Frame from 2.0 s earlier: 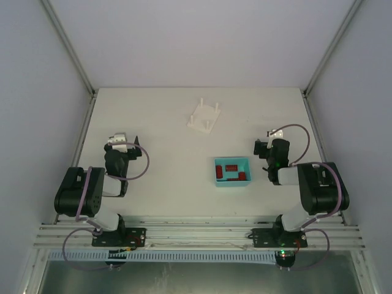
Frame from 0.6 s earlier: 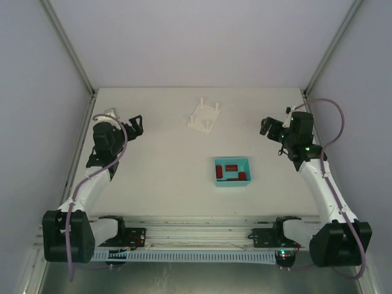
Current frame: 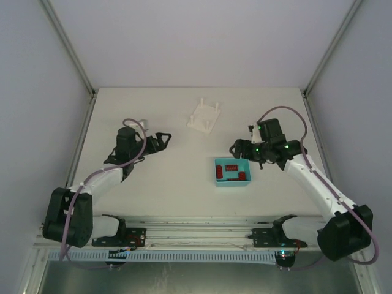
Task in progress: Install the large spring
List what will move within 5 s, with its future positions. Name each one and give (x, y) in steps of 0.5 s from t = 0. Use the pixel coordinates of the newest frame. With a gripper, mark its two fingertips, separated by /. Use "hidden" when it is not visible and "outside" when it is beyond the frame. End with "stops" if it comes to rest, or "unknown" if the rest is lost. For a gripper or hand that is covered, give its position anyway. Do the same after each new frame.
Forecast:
large red spring: (219, 171) (219, 171) (219, 171) hidden hidden hidden hidden (225, 160) (211, 160) (207, 163) (206, 162)
robot's left gripper: (156, 140)/(171, 136) (159, 149)/(176, 148) (157, 145)/(175, 147) (157, 145)/(175, 147) (157, 145)/(174, 147) (156, 145)/(174, 146) (147, 147)/(166, 145) (166, 149)/(177, 150) (192, 154)/(200, 158) (200, 159)/(207, 161) (203, 161)/(209, 163)
robot's right gripper: (230, 150)/(246, 154) (228, 167)/(238, 167) (220, 171)/(229, 171) (216, 175)/(225, 174) (218, 178)/(227, 176) (220, 176)/(227, 176) (223, 170)/(229, 168) (223, 168)/(229, 165) (206, 170)/(210, 165) stops

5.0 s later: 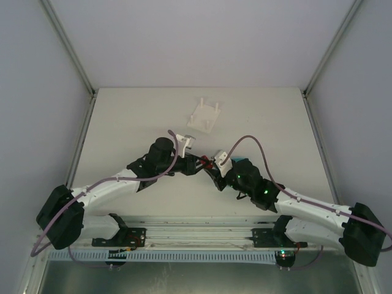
large red spring: (206, 162) (204, 163) (204, 163) hidden hidden hidden hidden hidden hidden hidden (202, 104)
robot's left gripper: (203, 161)/(209, 163) (204, 160)/(208, 162) (201, 155)/(206, 156) (189, 124)/(196, 126) (186, 105)/(193, 106) (194, 92)/(200, 93) (199, 95)/(204, 96) (199, 93)/(205, 94) (200, 96)/(205, 97) (199, 94)/(209, 96) (182, 91)/(198, 93)
robot's right gripper: (204, 169)/(208, 163) (202, 170)/(207, 165) (202, 172)/(215, 160) (223, 160)/(245, 154) (229, 164)/(251, 159) (229, 165)/(250, 160) (229, 164)/(251, 160) (230, 164)/(252, 160) (230, 164)/(251, 159) (229, 165)/(251, 160) (224, 165)/(246, 160)

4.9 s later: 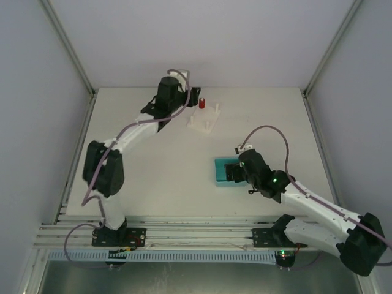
large red spring: hidden hidden (231, 168) hidden hidden hidden hidden (228, 157) (212, 160) (207, 156) (204, 157)
robot's left gripper: (185, 87)/(200, 90) (163, 130)/(183, 131) (156, 151)/(175, 152) (156, 147)/(175, 149) (156, 147)/(175, 149) (156, 147)/(175, 149) (156, 148)/(175, 149) (158, 148)/(175, 150) (182, 146)/(192, 149) (197, 150)/(207, 154) (203, 154)/(210, 158)
robot's right gripper: (225, 166)/(246, 161) (224, 163)/(238, 159) (229, 167)/(237, 159) (231, 171)/(235, 164) (230, 174)/(235, 166) (230, 174)/(233, 169) (232, 171)/(235, 166) (228, 162)/(232, 157) (208, 166)/(212, 161) (203, 161)/(207, 156) (200, 162)/(204, 157)

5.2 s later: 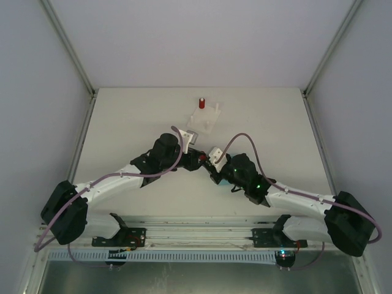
large red spring: (203, 157) (200, 156) hidden hidden hidden hidden hidden hidden hidden (190, 119) (190, 119)
robot's left gripper: (203, 154)/(210, 157) (202, 154)/(207, 155) (191, 128)/(197, 130) (185, 114)/(191, 115) (188, 110)/(194, 111) (189, 110)/(195, 111) (188, 115)/(194, 116) (183, 109)/(196, 111) (164, 139)/(183, 139) (156, 147)/(175, 147) (154, 145)/(174, 145)
robot's right gripper: (200, 162)/(204, 157) (199, 162)/(203, 156) (205, 155)/(225, 142) (224, 153)/(246, 146) (228, 152)/(251, 146) (229, 151)/(251, 146) (228, 152)/(250, 146) (226, 153)/(247, 147) (226, 161)/(236, 155) (227, 174)/(234, 163) (226, 179)/(230, 167)

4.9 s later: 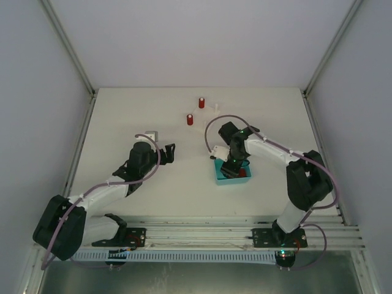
large red spring: (242, 173) (243, 171) (245, 170) (245, 170) (245, 170) (245, 170) (245, 170) (245, 170) (244, 170) (242, 167) (239, 159)
robot's left gripper: (154, 145)/(174, 145) (154, 145)/(173, 145) (154, 145)/(174, 145) (155, 146)/(174, 147) (159, 149)/(177, 156) (160, 135)/(180, 134) (157, 140)/(178, 141) (160, 136)/(181, 137) (160, 136)/(181, 138) (159, 137)/(181, 138) (165, 135)/(184, 136)
robot's right gripper: (225, 177)/(230, 166) (227, 177)/(231, 169) (229, 167)/(232, 162) (233, 166)/(239, 159) (228, 152)/(237, 147) (239, 150)/(250, 148) (242, 164)/(252, 162) (240, 170)/(248, 168) (238, 169)/(246, 167) (236, 163)/(243, 162) (234, 154)/(241, 153)

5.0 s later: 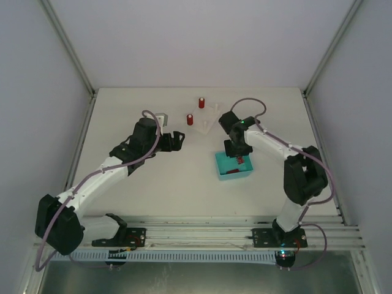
large red spring: (239, 159) (238, 149) (231, 146) (227, 144) (222, 142) (219, 140) (218, 142) (217, 143) hidden hidden hidden
robot's left gripper: (164, 135)/(184, 136) (191, 136)/(201, 138) (218, 148)/(226, 153) (227, 144)/(234, 148) (230, 146)/(232, 148) (219, 141)/(222, 147) (218, 142)/(220, 149) (218, 142)/(221, 149) (210, 133)/(219, 147) (172, 138)/(191, 146) (159, 143)/(179, 149)
robot's right gripper: (234, 154)/(241, 153) (233, 140)/(240, 141) (227, 135)/(234, 137) (224, 137)/(231, 139) (223, 136)/(230, 139) (221, 130)/(236, 134) (213, 140)/(228, 141) (213, 142)/(222, 143) (214, 136)/(221, 137) (220, 110)/(227, 110) (215, 101)/(221, 101)

